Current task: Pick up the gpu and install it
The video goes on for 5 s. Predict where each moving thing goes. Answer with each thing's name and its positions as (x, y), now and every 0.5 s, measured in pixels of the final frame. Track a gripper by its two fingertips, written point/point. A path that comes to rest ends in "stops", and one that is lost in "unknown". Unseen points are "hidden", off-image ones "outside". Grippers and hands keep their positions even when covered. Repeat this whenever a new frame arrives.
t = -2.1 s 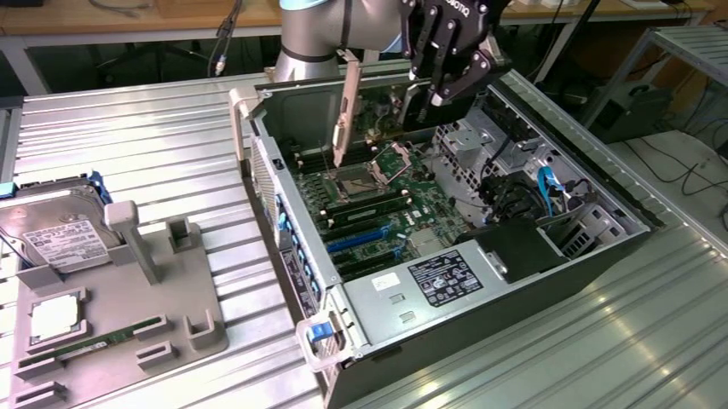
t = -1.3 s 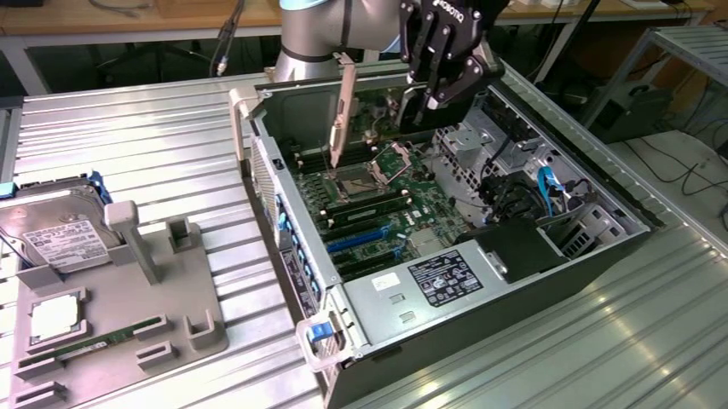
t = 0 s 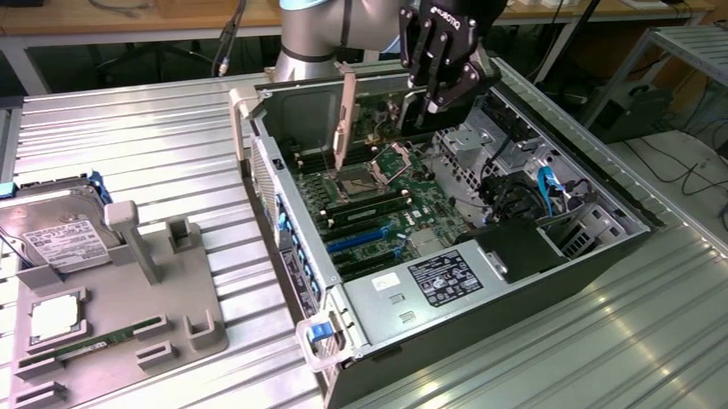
graphics card with metal bracket: (404, 111) (404, 113) (404, 114) (403, 117) (402, 119) (402, 121) (402, 121) (401, 123) stops
gripper: (415, 113)/(424, 124) (416, 113)/(425, 123) (416, 115)/(424, 125) (415, 117)/(424, 127) (414, 120)/(423, 130) (413, 122)/(421, 132) (412, 123)/(420, 133) (412, 123)/(420, 134) stops

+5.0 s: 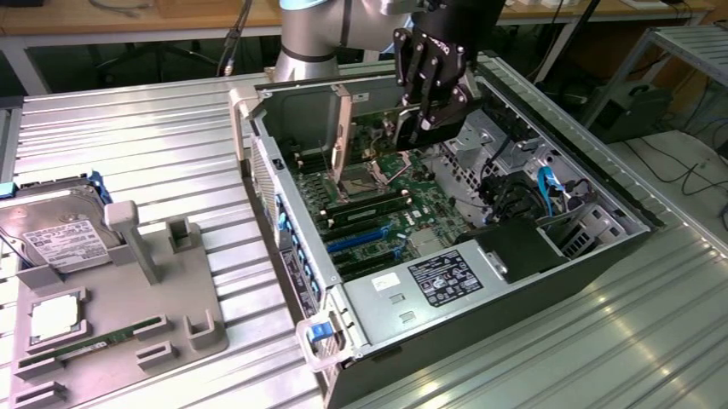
graphics card with metal bracket: (399, 127) (398, 128) (398, 130) (398, 131) (397, 132) (397, 133) (396, 135) (396, 136) (395, 138) stops
gripper: (410, 128)/(418, 139) (409, 130)/(418, 140) (409, 131)/(417, 142) (409, 132)/(417, 143) (408, 133)/(416, 144) (408, 135)/(416, 145) (407, 137)/(415, 147) (406, 139)/(414, 150) stops

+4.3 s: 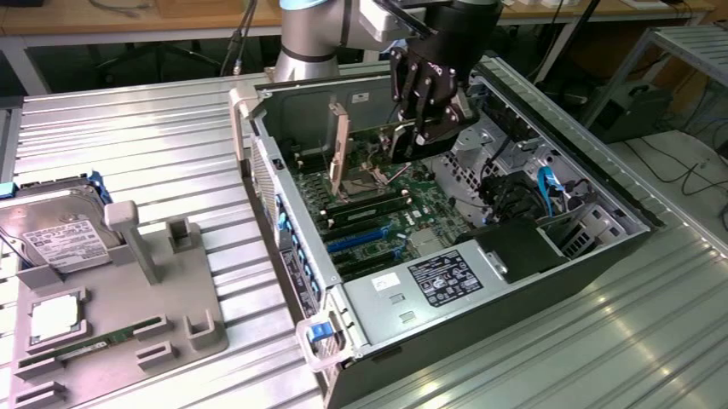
graphics card with metal bracket: (395, 140) (394, 142) (394, 144) (393, 147) (392, 151) (391, 154) (391, 157) (390, 160) (389, 163) stops
gripper: (406, 142)/(414, 152) (405, 144)/(413, 154) (404, 146)/(412, 156) (404, 149)/(411, 159) (403, 151)/(410, 161) (402, 154)/(410, 164) (401, 157)/(408, 167) (400, 161)/(407, 171) (399, 163)/(406, 174) stops

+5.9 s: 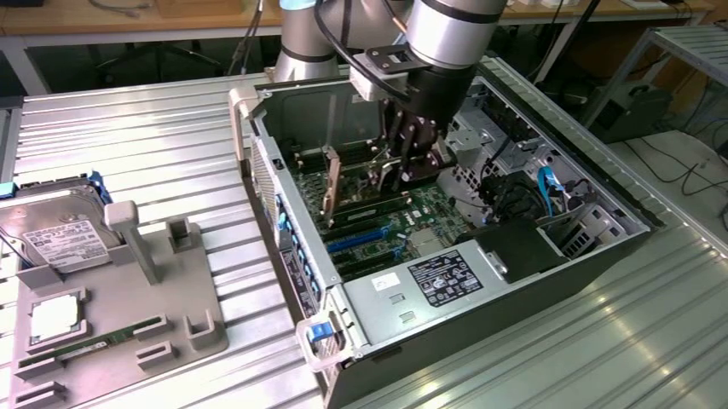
graphics card with metal bracket: (383, 175) (381, 180) (379, 184) (377, 187) (375, 190) (372, 194) (370, 197) (367, 201) (365, 205) (362, 209) (359, 213)
gripper: (394, 175)/(401, 185) (392, 179)/(398, 189) (390, 184)/(396, 194) (389, 185)/(395, 196) (389, 185)/(396, 195) (384, 188)/(390, 198) (381, 190)/(388, 200) (381, 191)/(387, 201) (381, 192)/(387, 202) (376, 202)/(382, 212) (371, 213)/(376, 223)

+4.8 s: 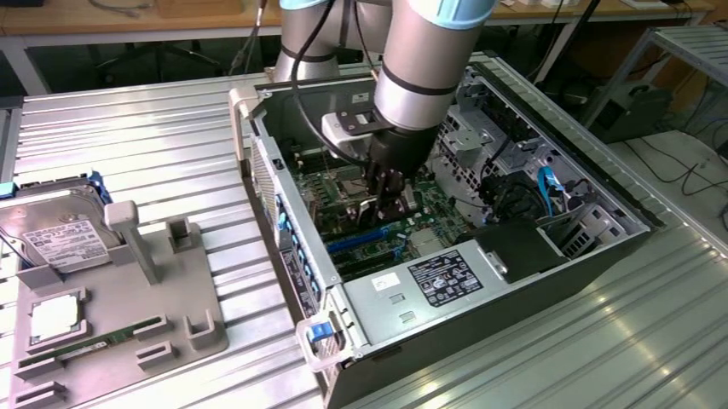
graphics card with metal bracket: (361, 211) (357, 216) (355, 219) (354, 220) (354, 221) stops
gripper: (374, 209)/(379, 219) (367, 218)/(372, 229) (367, 219)/(372, 230) (368, 220)/(373, 231) (368, 221)/(373, 232) (367, 222)/(372, 232) stops

